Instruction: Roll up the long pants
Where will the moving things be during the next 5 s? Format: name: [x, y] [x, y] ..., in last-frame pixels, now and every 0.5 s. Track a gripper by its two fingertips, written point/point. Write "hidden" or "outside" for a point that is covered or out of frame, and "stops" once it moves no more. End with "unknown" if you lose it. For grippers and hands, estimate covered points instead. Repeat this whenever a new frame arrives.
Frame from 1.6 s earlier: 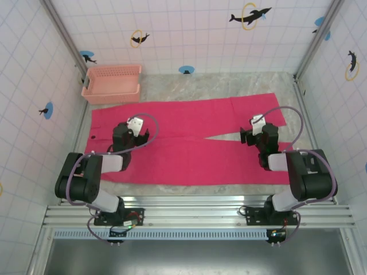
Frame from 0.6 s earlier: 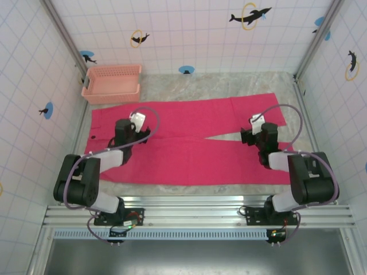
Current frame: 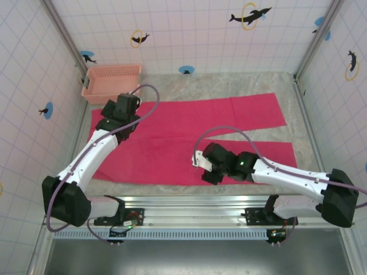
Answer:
pink long pants: [188, 142] [188, 142] [188, 142] [188, 140] [186, 137] [185, 135] [184, 135] [184, 135] [186, 128] [186, 125] [187, 126]
robot's left gripper: [109, 106]/[129, 117] [99, 107]/[120, 116] [102, 107]/[123, 116] [115, 121]/[127, 128] [133, 141]/[143, 150] [145, 147]/[153, 157] [147, 150]/[155, 161] [148, 158]/[151, 162] [141, 122]/[141, 122] [143, 98]/[143, 98] [138, 95]/[146, 109]
robot's right gripper: [203, 174]/[209, 156] [208, 186]/[211, 172] [208, 184]/[210, 178] [207, 169]/[208, 169] [203, 150]/[203, 149] [200, 136]/[201, 135] [199, 132]/[200, 132] [201, 130]/[201, 130] [205, 119]/[206, 119] [202, 102]/[203, 102] [211, 106]/[220, 102]

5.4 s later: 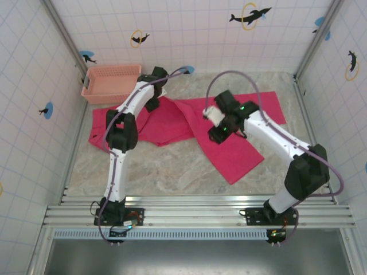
pink long pants: [188, 126] [186, 125] [184, 123] [183, 121] [178, 118] [179, 117] [179, 117] [179, 117] [179, 117] [182, 117] [191, 117]
robot's left gripper: [139, 95]/[148, 108] [138, 90]/[149, 105] [135, 92]/[147, 107] [131, 93]/[144, 108] [130, 98]/[143, 113] [129, 106]/[141, 120] [129, 108]/[142, 122] [131, 113]/[144, 126] [132, 113]/[145, 126] [131, 114]/[145, 126] [127, 116]/[139, 129]
robot's right gripper: [212, 138]/[221, 130] [216, 166]/[223, 158] [219, 169]/[222, 166] [241, 138]/[242, 138] [249, 102]/[250, 102] [259, 87]/[263, 88] [268, 82]/[279, 83] [276, 100]/[285, 102] [268, 106]/[268, 107] [282, 96]/[282, 96] [288, 91]/[288, 91]

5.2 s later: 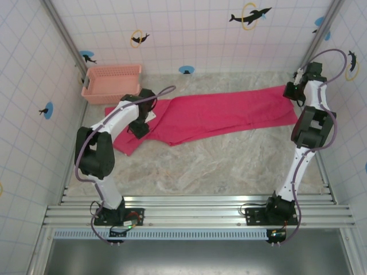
robot's left gripper: [127, 123]/[138, 136] [132, 141]/[139, 150] [126, 149]/[126, 149] [115, 115]/[115, 115] [109, 106]/[109, 106] [102, 101]/[114, 110] [119, 96]/[134, 106] [148, 106]/[163, 115] [157, 110]/[171, 118] [157, 110]/[171, 119] [168, 109]/[182, 117]
robot's right gripper: [285, 95]/[285, 95] [282, 96]/[282, 97] [280, 98]/[281, 98] [280, 99]/[281, 100] [282, 102]/[282, 102] [286, 98]/[296, 101] [287, 117]/[297, 123] [286, 120]/[294, 126] [286, 124]/[294, 131] [289, 114]/[296, 122] [286, 111]/[286, 112]

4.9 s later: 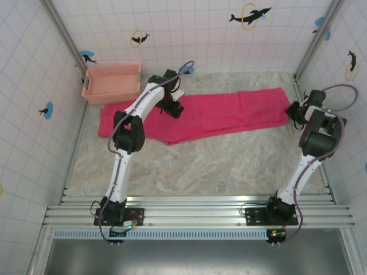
pink long pants: [193, 116] [194, 116] [214, 125] [218, 133] [208, 135] [201, 136] [197, 137] [197, 137] [197, 135] [199, 131] [197, 129]
robot's left gripper: [164, 109]/[178, 117] [181, 112]/[196, 116] [214, 121]/[230, 124] [195, 110]/[209, 105] [124, 115]/[139, 107] [127, 125]/[142, 117] [126, 125]/[141, 118] [152, 134]/[169, 132] [157, 137]/[174, 135] [167, 118]/[183, 115] [189, 99]/[203, 94]
robot's right gripper: [287, 112]/[287, 112] [282, 93]/[283, 94] [304, 65]/[304, 65] [273, 64]/[273, 64] [199, 94]/[200, 94] [154, 121]/[155, 120] [148, 122]/[158, 118] [234, 124]/[247, 124] [233, 134]/[241, 134] [235, 143]/[236, 143] [215, 156]/[219, 156]

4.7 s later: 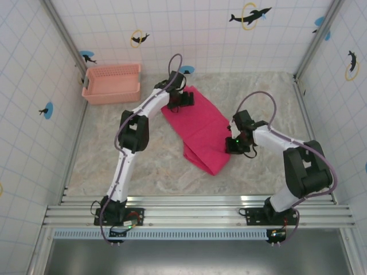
pink long pants: [200, 131] [196, 128] [193, 130] [192, 131] [192, 131] [192, 130] [191, 130] [189, 131] [188, 129] [187, 128] [186, 126]
robot's left gripper: [177, 107]/[193, 104] [190, 98]/[203, 93] [179, 97]/[193, 93] [164, 101]/[180, 115] [149, 119]/[165, 133] [150, 126]/[164, 140] [153, 128]/[166, 143] [153, 128]/[166, 143] [154, 127]/[167, 142] [160, 132]/[173, 146] [155, 138]/[170, 149]
robot's right gripper: [227, 152]/[228, 152] [198, 164]/[205, 164] [194, 151]/[207, 144] [218, 161]/[226, 141] [210, 180]/[211, 163] [209, 176]/[210, 166] [206, 169]/[206, 167] [199, 166]/[199, 165] [193, 157]/[194, 157] [190, 158]/[190, 158] [188, 153]/[189, 153]

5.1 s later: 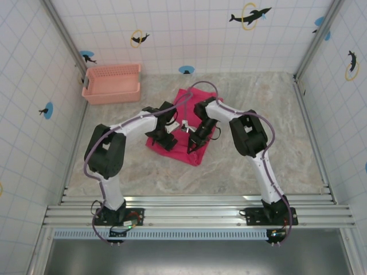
pink long pants: [186, 126] [187, 125] [187, 125] [187, 125] [186, 125] [186, 124] [185, 141] [183, 149] [184, 148] [184, 145] [185, 143]
robot's left gripper: [155, 138]/[170, 149] [156, 135]/[171, 145] [157, 135]/[171, 145] [157, 135]/[171, 145] [158, 133]/[171, 144] [158, 134]/[170, 145] [153, 127]/[166, 138] [150, 131]/[164, 143] [149, 130]/[163, 142] [164, 144]/[174, 152] [170, 149]/[171, 150]
robot's right gripper: [189, 153]/[190, 153] [203, 148]/[209, 138] [189, 171]/[192, 151] [178, 168]/[181, 148] [181, 157]/[182, 150] [182, 156]/[182, 155] [184, 174]/[184, 173] [181, 168]/[181, 168] [187, 163]/[187, 163] [188, 162]/[189, 162] [189, 158]/[190, 158]

